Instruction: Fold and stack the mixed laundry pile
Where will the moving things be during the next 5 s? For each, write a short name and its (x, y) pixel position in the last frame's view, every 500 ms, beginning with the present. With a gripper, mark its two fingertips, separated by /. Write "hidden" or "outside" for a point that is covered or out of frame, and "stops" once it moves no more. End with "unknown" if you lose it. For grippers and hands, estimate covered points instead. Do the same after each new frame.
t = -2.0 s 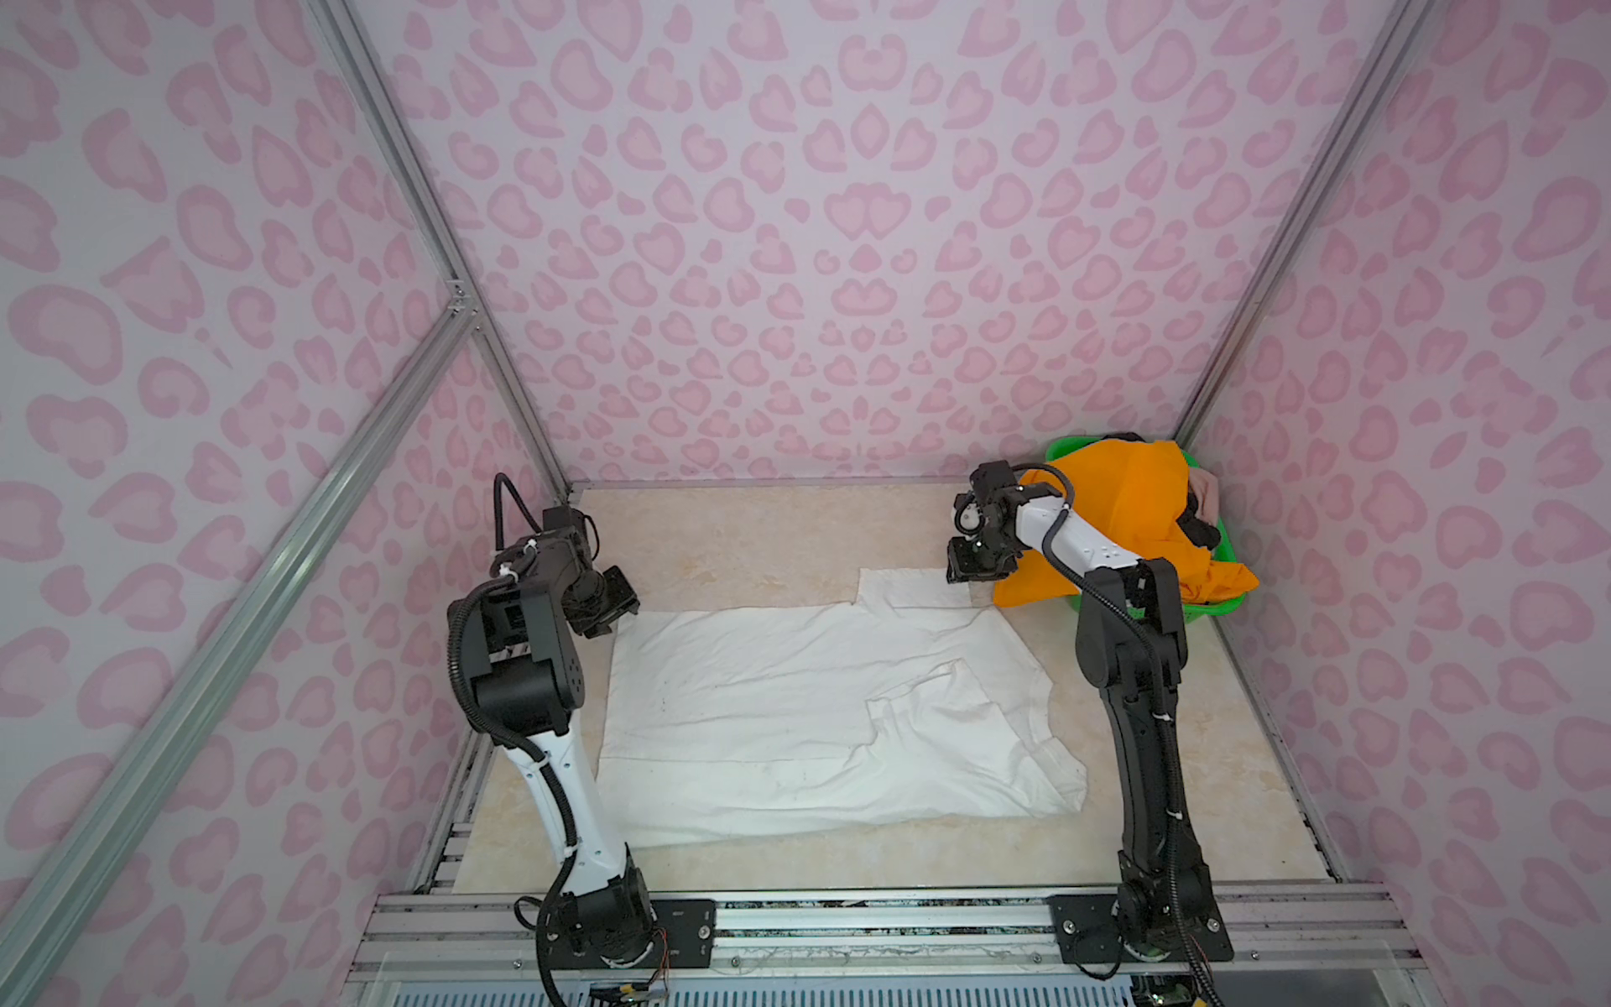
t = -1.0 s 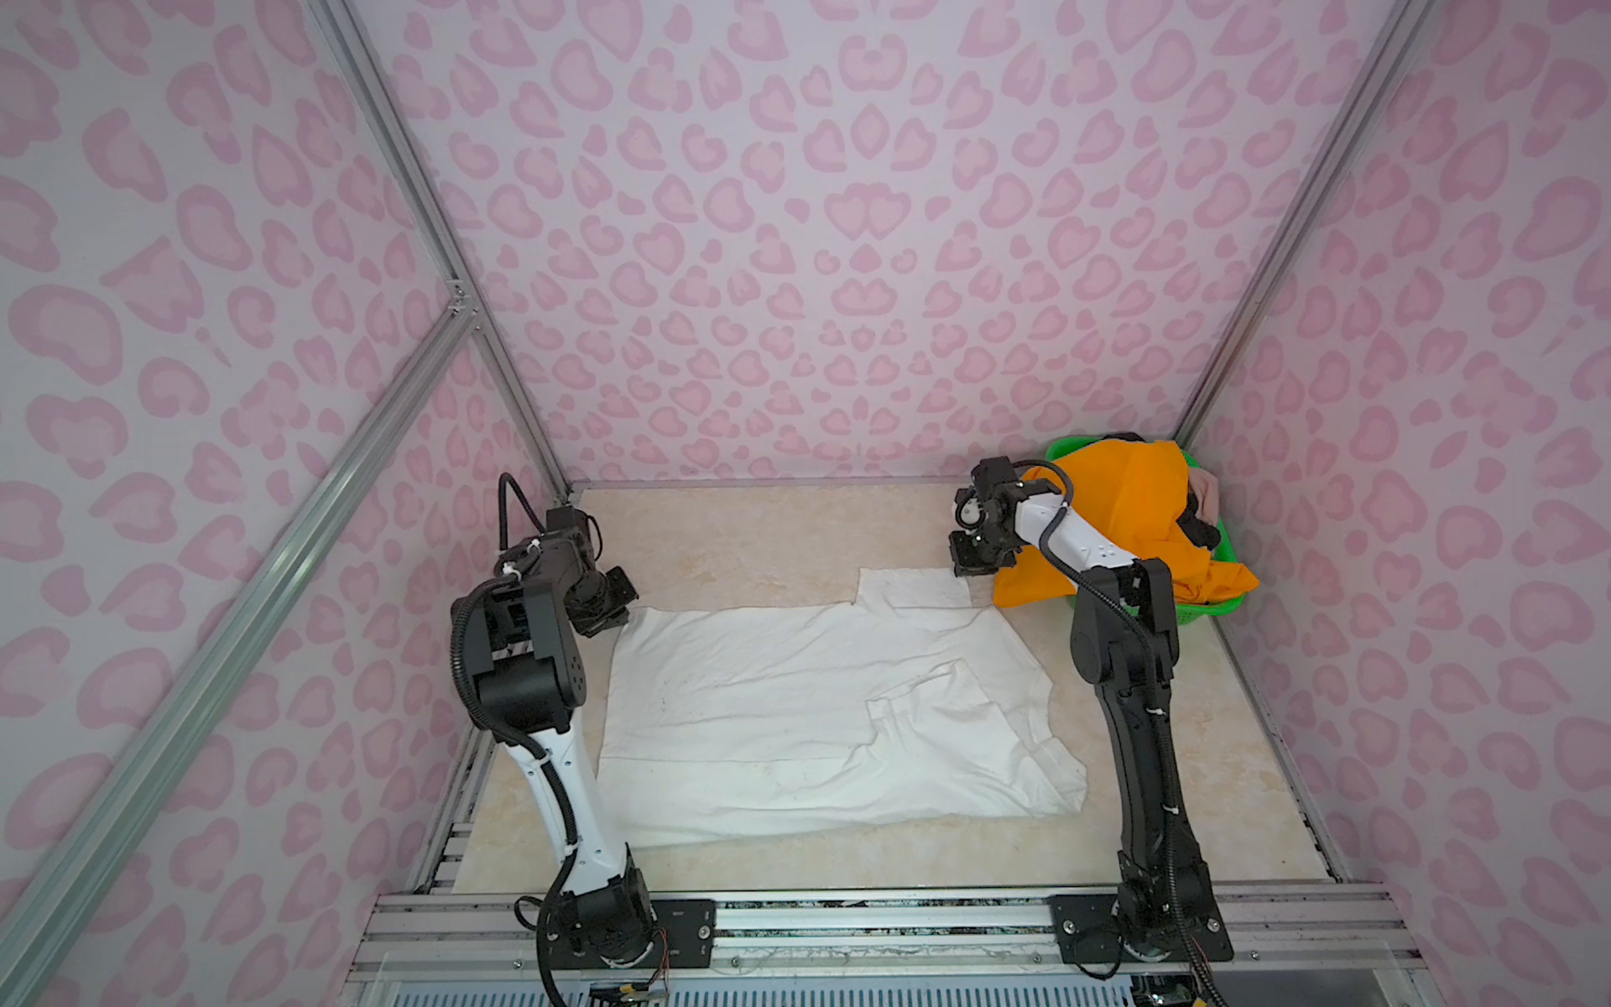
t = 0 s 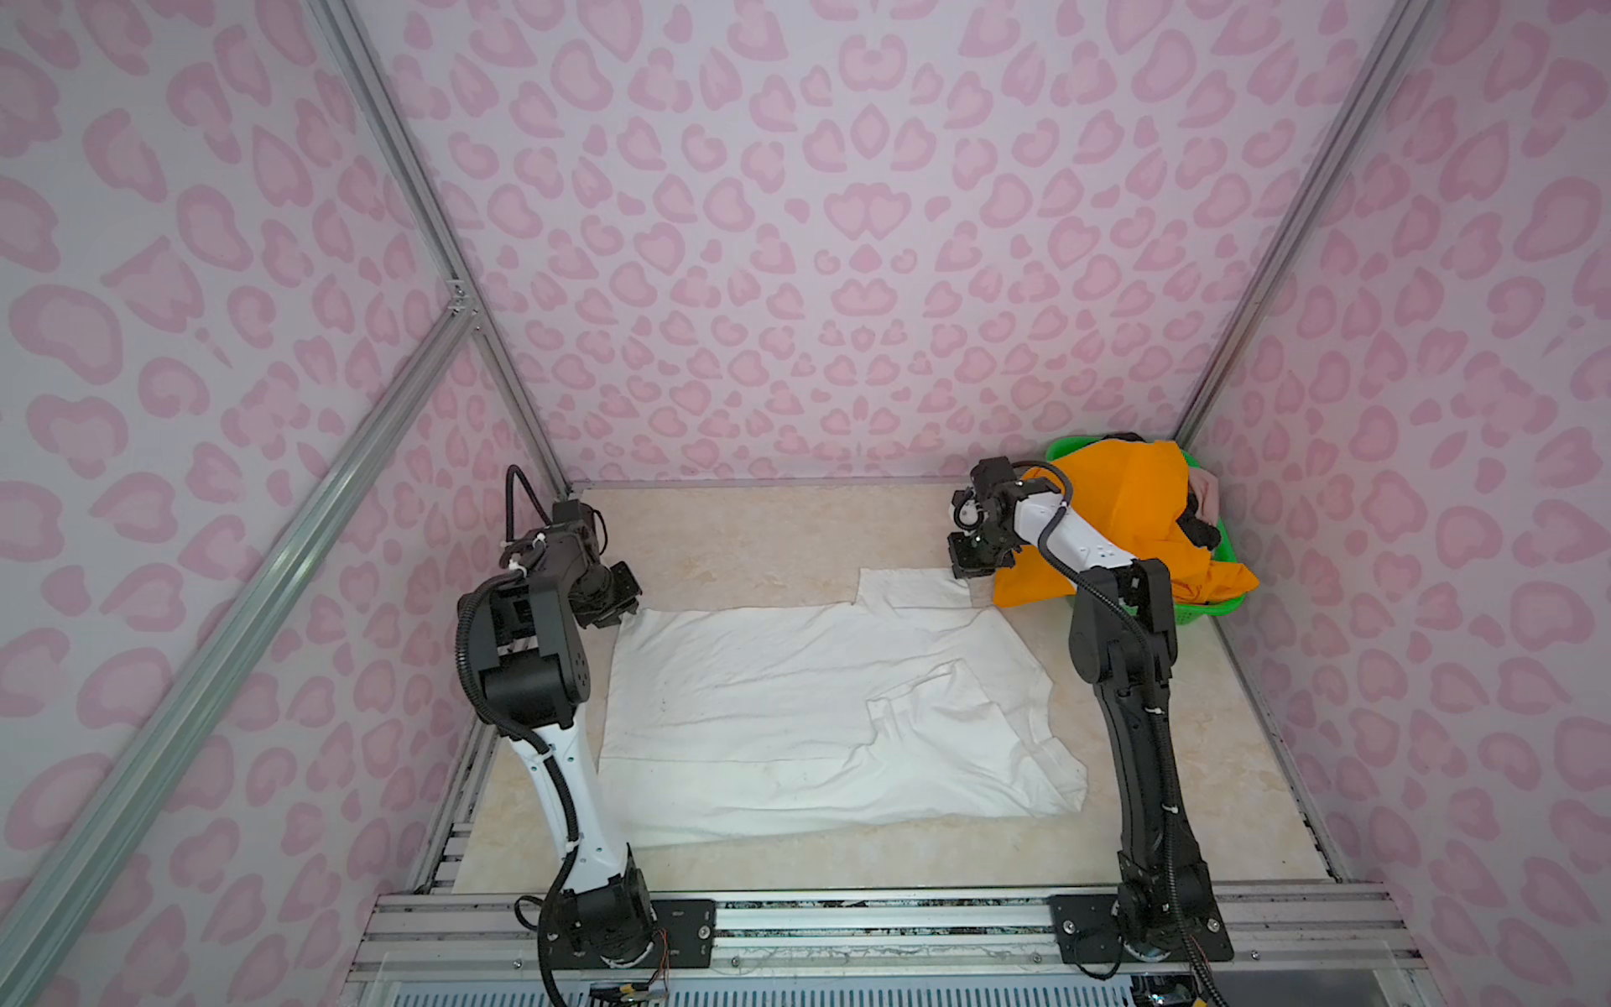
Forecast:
robot's left gripper: (622, 621)/(635, 612) (622, 620)/(623, 620) (619, 606)/(620, 605) (608, 595)/(609, 594) (614, 623)/(641, 606) (616, 624)/(633, 614) (623, 618)/(634, 612) (629, 617)/(630, 616) (615, 615)/(616, 614) (608, 637)/(609, 637) (607, 710)/(608, 709)
robot's right gripper: (956, 574)/(956, 574) (956, 575)/(956, 575) (956, 568)/(956, 567) (962, 549)/(962, 549) (950, 555)/(950, 555) (951, 558)/(951, 557) (956, 564)/(956, 564) (962, 562)/(962, 562) (958, 561)/(958, 561) (986, 599)/(986, 599) (1011, 689)/(1011, 689)

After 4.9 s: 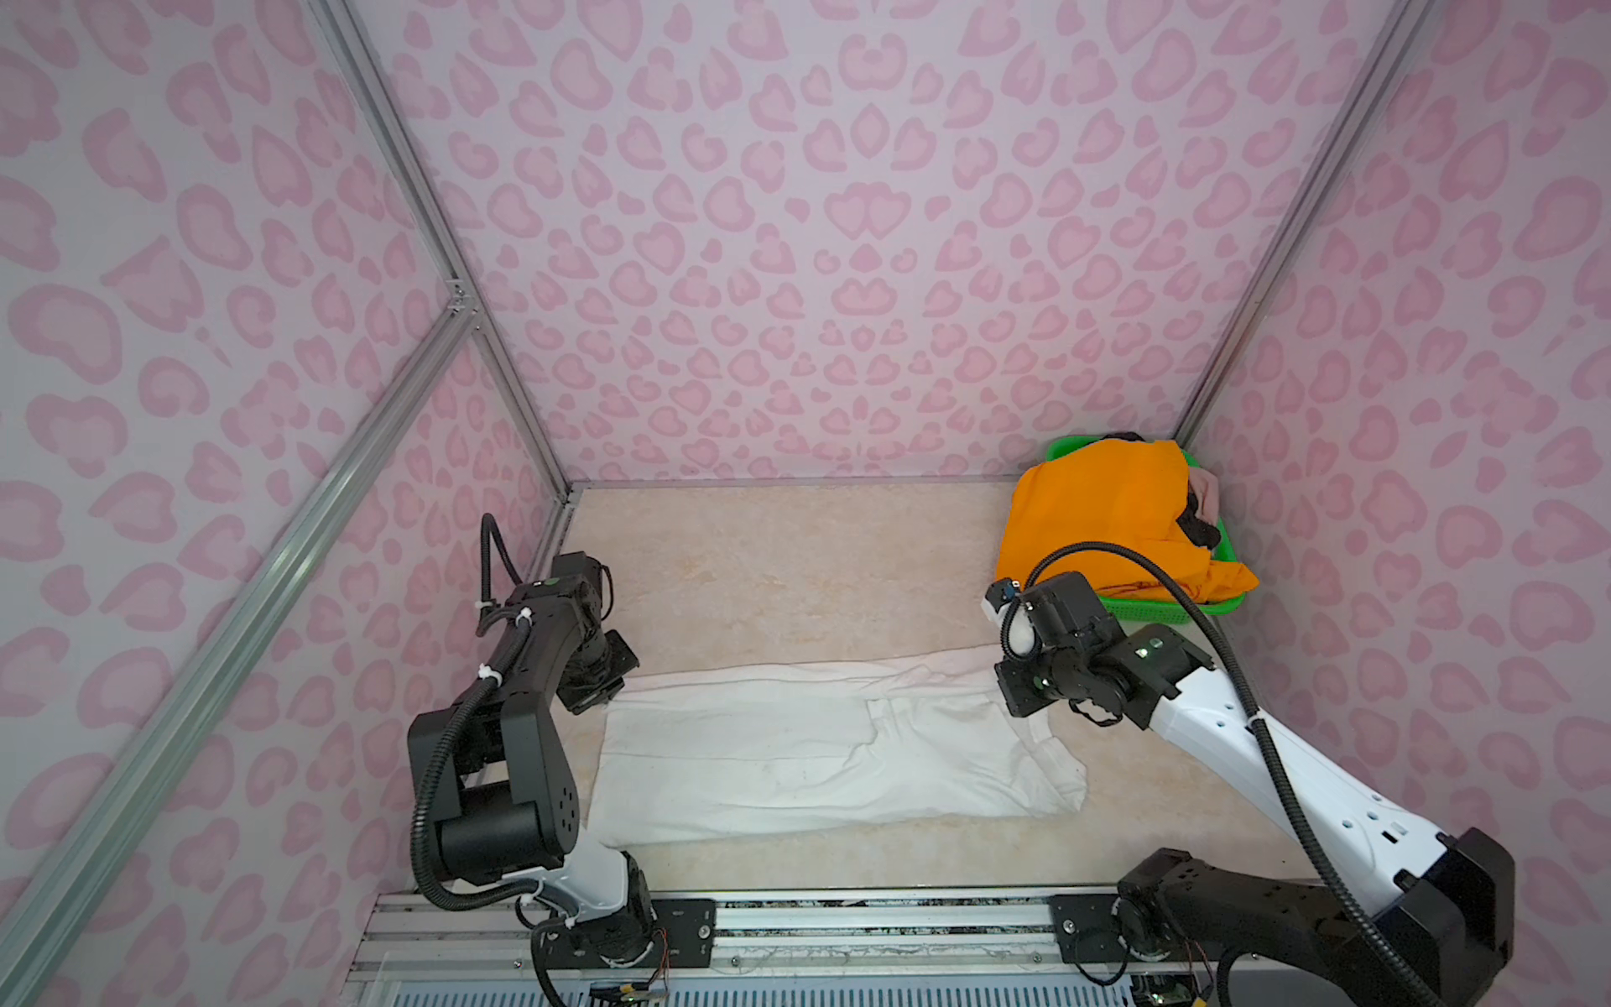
robot's left gripper: (607, 699)/(608, 698) (600, 725)/(606, 720) (601, 719)/(624, 701) (620, 717)/(642, 699) (607, 712)/(630, 693) (595, 708)/(618, 689) (600, 715)/(623, 696) (617, 738)/(635, 720) (612, 744)/(627, 729) (589, 722)/(621, 696) (609, 717)/(615, 712)
robot's right gripper: (1003, 676)/(1003, 676) (1004, 726)/(1009, 725) (961, 724)/(983, 715) (917, 679)/(938, 672) (914, 674)/(920, 672) (924, 699)/(924, 699) (900, 773)/(913, 766) (945, 688)/(965, 685) (947, 679)/(967, 680) (945, 664)/(964, 665) (946, 663)/(965, 664)

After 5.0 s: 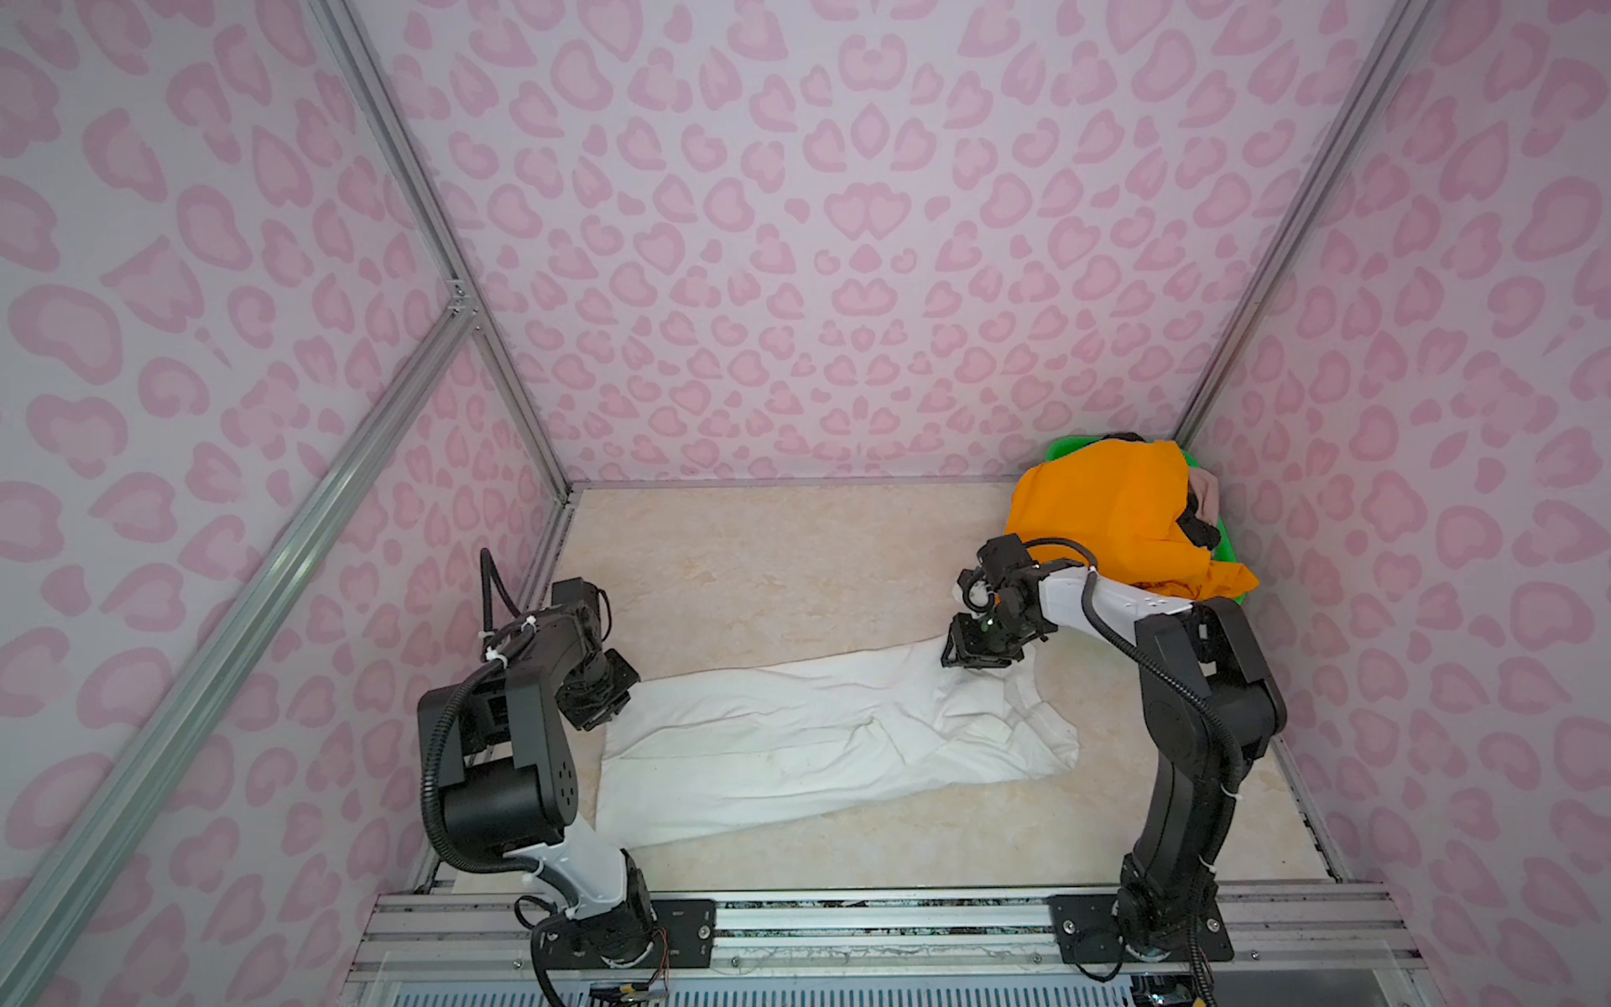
white t-shirt: (833, 735) (835, 735) (836, 735) (836, 735) (836, 735) (821, 728) (770, 705) (770, 702) (770, 701) (759, 684) (758, 682)
robot's left gripper: (609, 718)/(615, 713) (603, 736)/(620, 722) (613, 730)/(615, 727) (606, 720)/(612, 715) (586, 717)/(611, 698) (589, 690)/(627, 662) (592, 692)/(632, 662) (590, 674)/(631, 645) (590, 679)/(632, 649) (588, 686)/(631, 656) (567, 679)/(610, 645)
robot's right gripper: (946, 663)/(965, 664) (948, 662)/(967, 663) (949, 660)/(968, 662) (949, 660)/(969, 661) (961, 646)/(982, 644) (937, 666)/(957, 663) (854, 536)/(873, 532) (937, 614)/(959, 608) (921, 629)/(934, 629) (884, 551)/(897, 552) (879, 567)/(893, 562)

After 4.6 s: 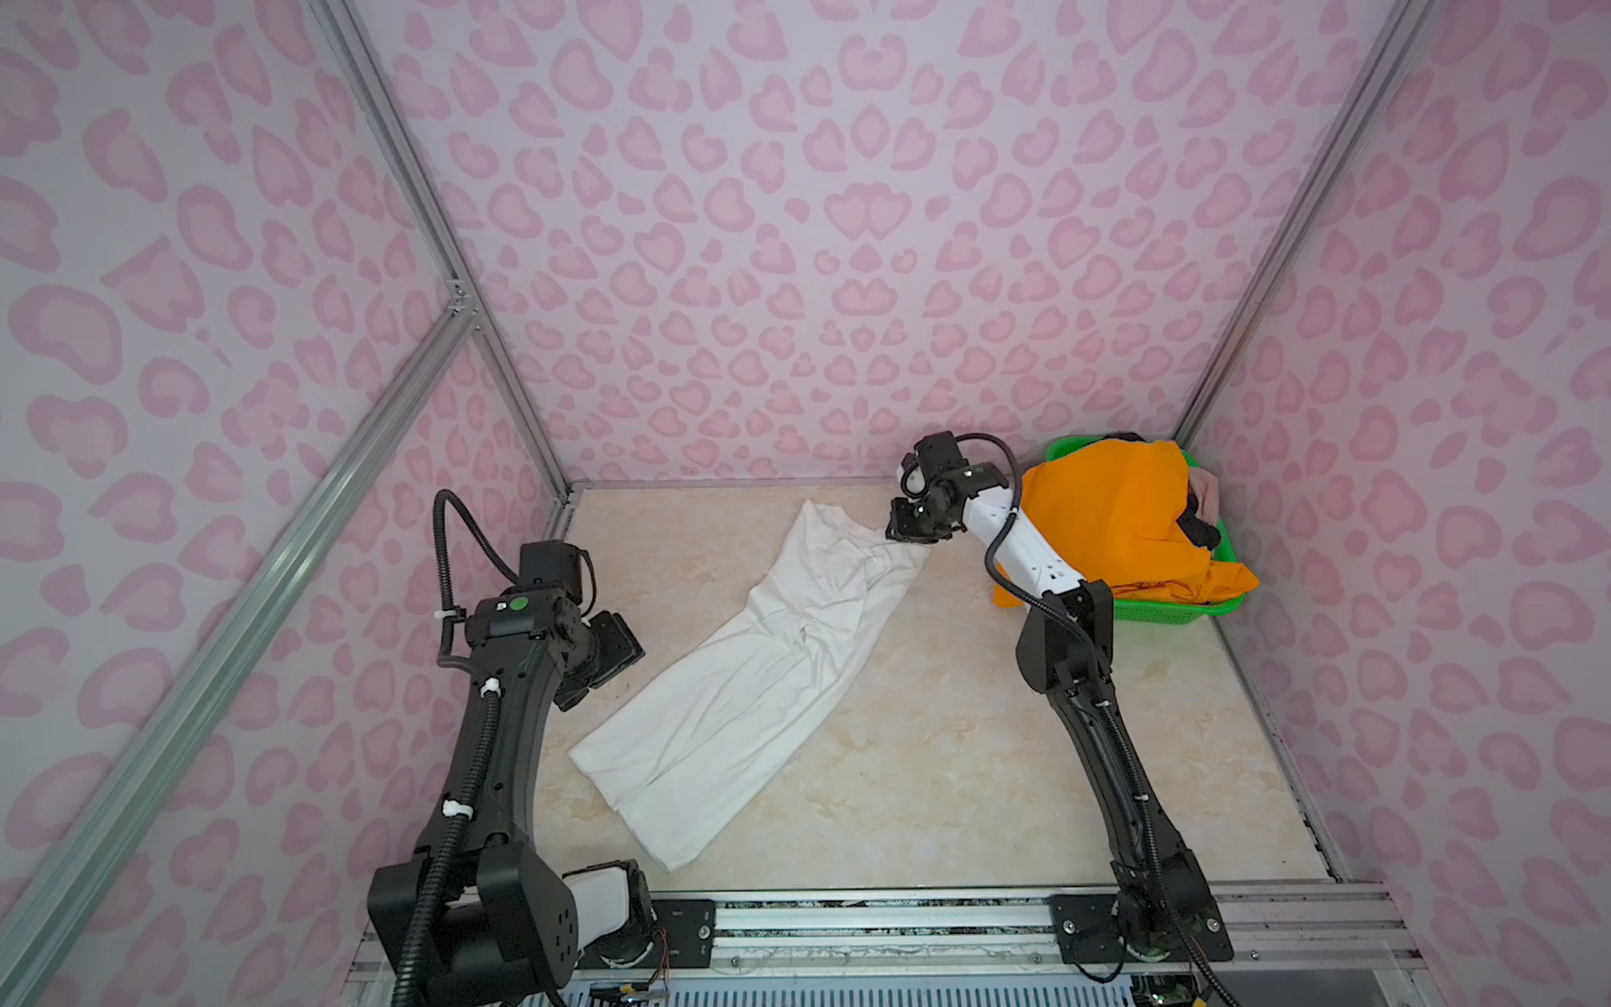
white t-shirt: (758, 682) (758, 682) (758, 682) (759, 684) (760, 686) (775, 690) (811, 697) (863, 702) (872, 702) stops
robot's left gripper: (587, 686)/(630, 655) (559, 677)/(603, 641) (537, 680)/(588, 635) (537, 677)/(589, 634) (564, 663)/(618, 626) (541, 670)/(593, 630) (545, 667)/(596, 626) (635, 660)/(685, 632) (744, 612)/(783, 597) (806, 582)/(822, 576) (806, 597)/(817, 593)
robot's right gripper: (888, 531)/(900, 532) (866, 588)/(879, 581) (737, 760)/(740, 757) (817, 780)/(818, 779) (817, 764)/(820, 761) (733, 771)/(733, 770) (817, 782)/(818, 782) (925, 767)/(927, 766) (919, 608)/(936, 605) (881, 556)/(897, 554) (906, 569)/(906, 569)

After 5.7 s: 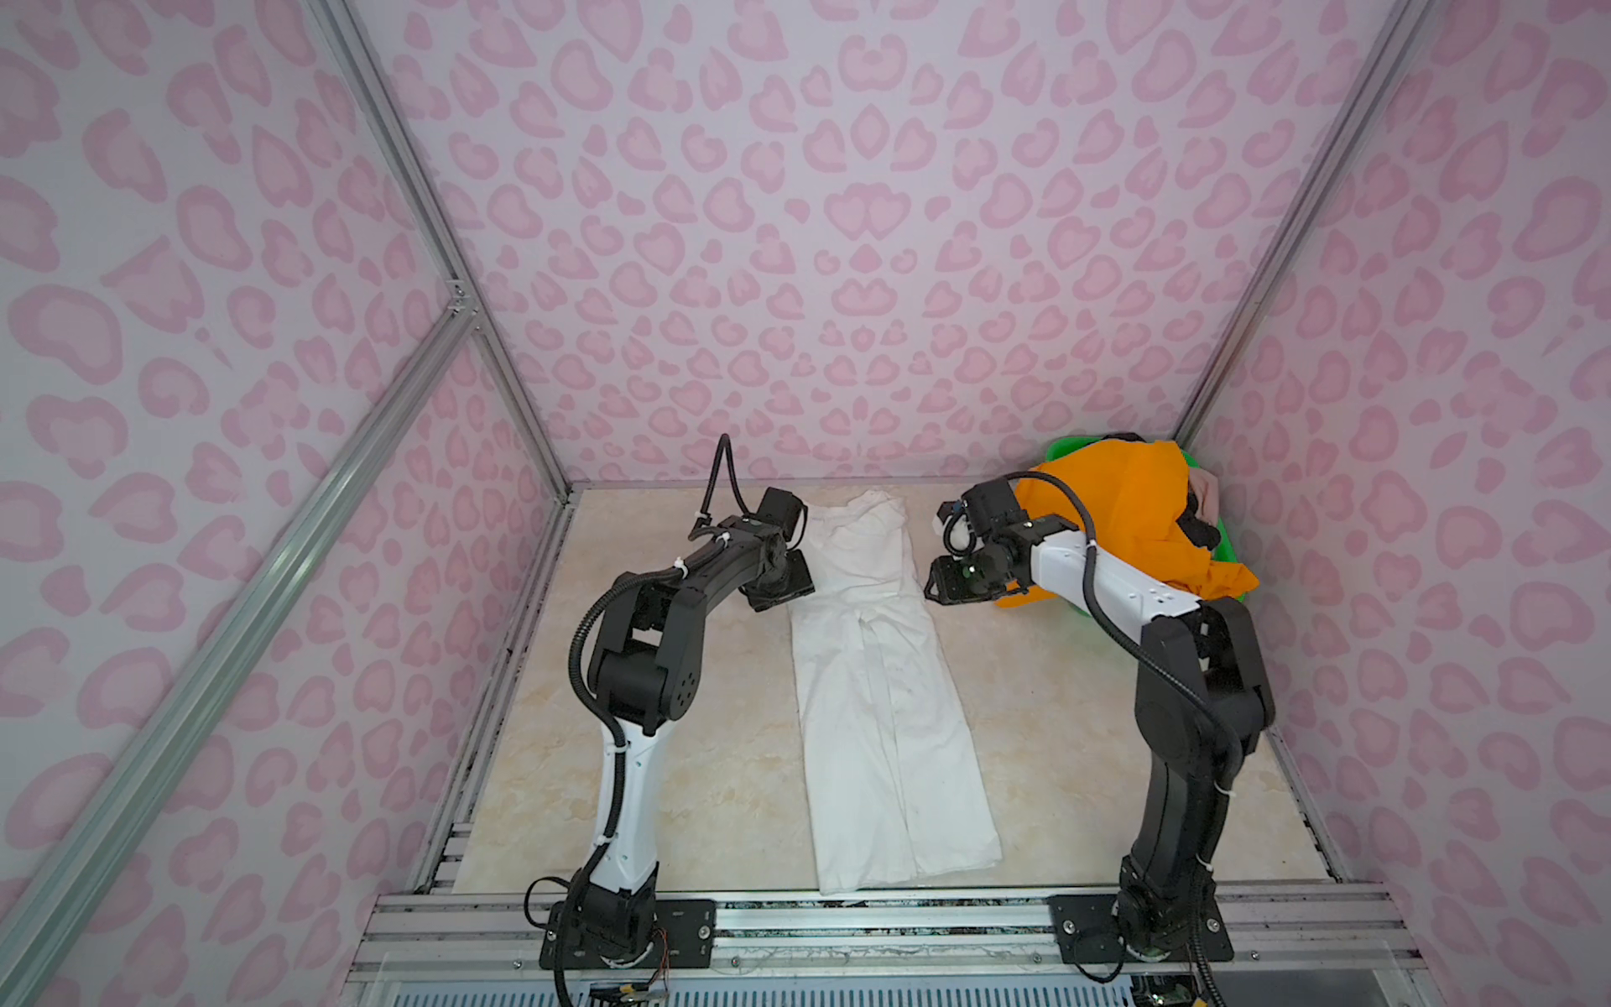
robot's left gripper: (776, 601)/(806, 590) (770, 705)/(816, 698) (791, 822)/(837, 815) (815, 877)/(851, 869) (820, 883)/(842, 877) (831, 877)/(838, 875) (830, 876)/(832, 875) (842, 862)/(844, 861) stops
robot's right gripper: (926, 597)/(946, 594) (977, 784)/(1006, 777) (987, 841)/(1017, 838) (976, 854)/(1005, 853) (974, 864)/(999, 864) (993, 854)/(1001, 853) (996, 841)/(996, 841) (986, 816)/(987, 816) (1002, 839)/(1002, 839) (977, 861)/(1005, 861) (983, 868)/(985, 868)

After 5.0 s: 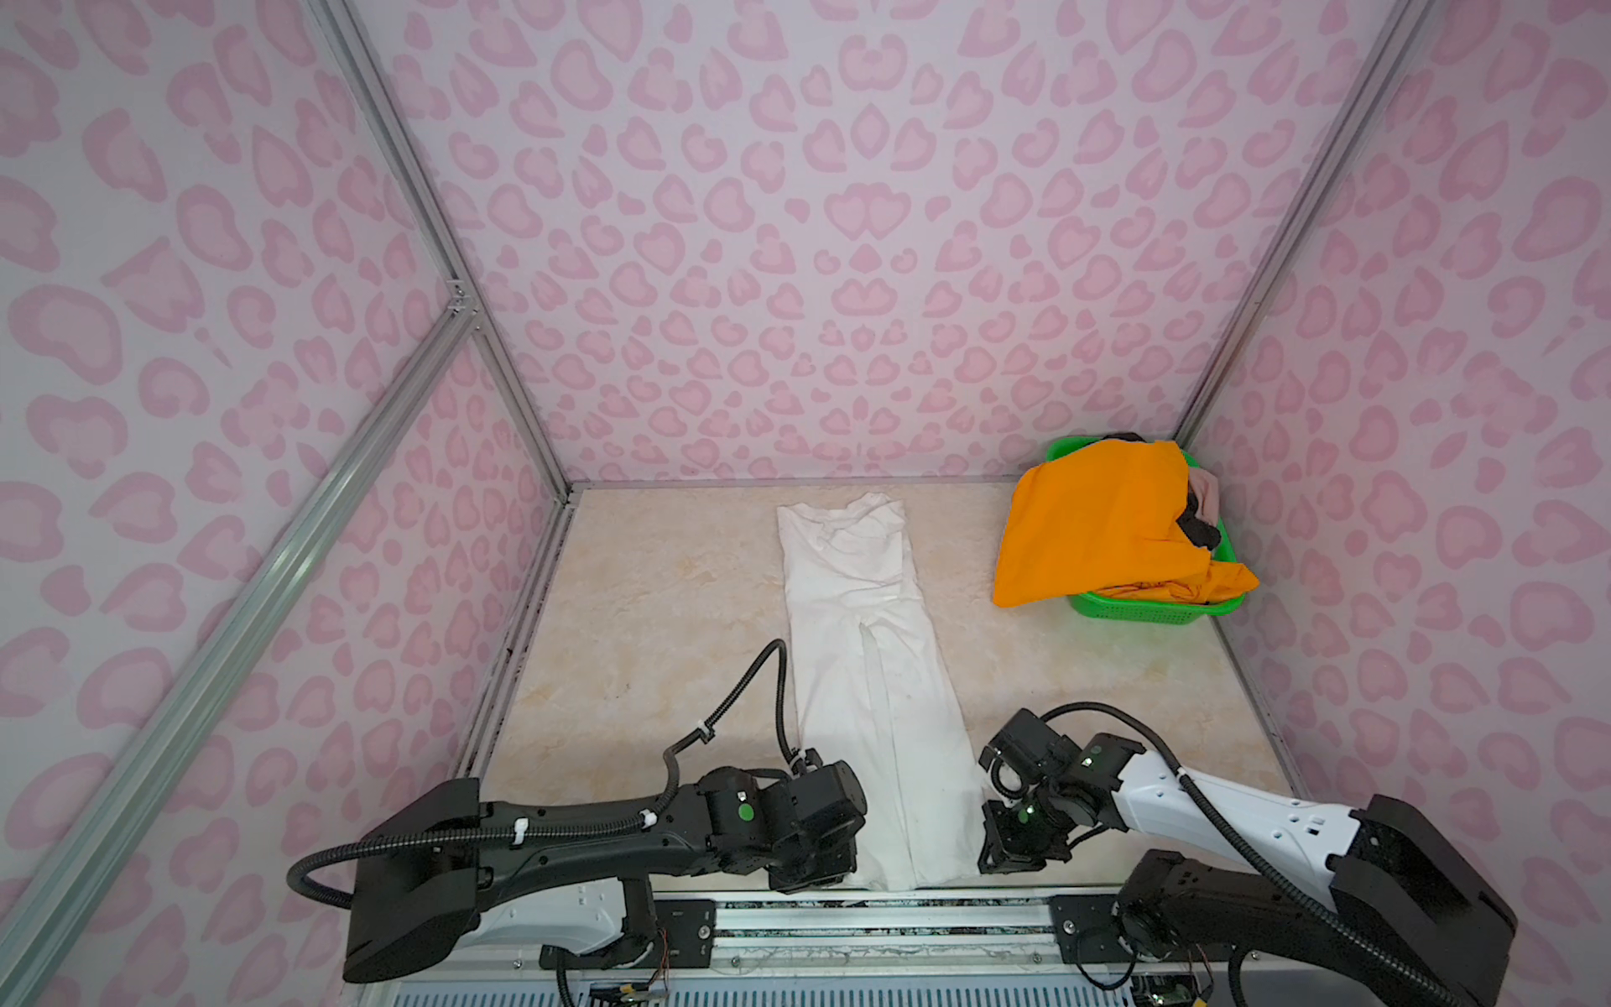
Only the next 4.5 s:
white t-shirt: (876, 702) (872, 704) (865, 670) (859, 642) stops
robot's left gripper: (846, 868)/(848, 867) (845, 884)/(847, 883) (782, 755)/(784, 754) (788, 707)/(790, 706) (795, 648)/(797, 647) (769, 623)/(797, 609) (750, 642)/(784, 626) (773, 741)/(807, 728) (783, 756)/(805, 746) (797, 753)/(804, 749)
robot's right gripper: (983, 868)/(985, 868) (1000, 863)/(1000, 863) (965, 710)/(966, 710) (943, 660)/(944, 660) (931, 636)/(932, 636) (921, 593)/(936, 596) (932, 644)/(952, 644) (947, 724)/(972, 726) (937, 727)/(960, 731) (944, 736)/(946, 737)

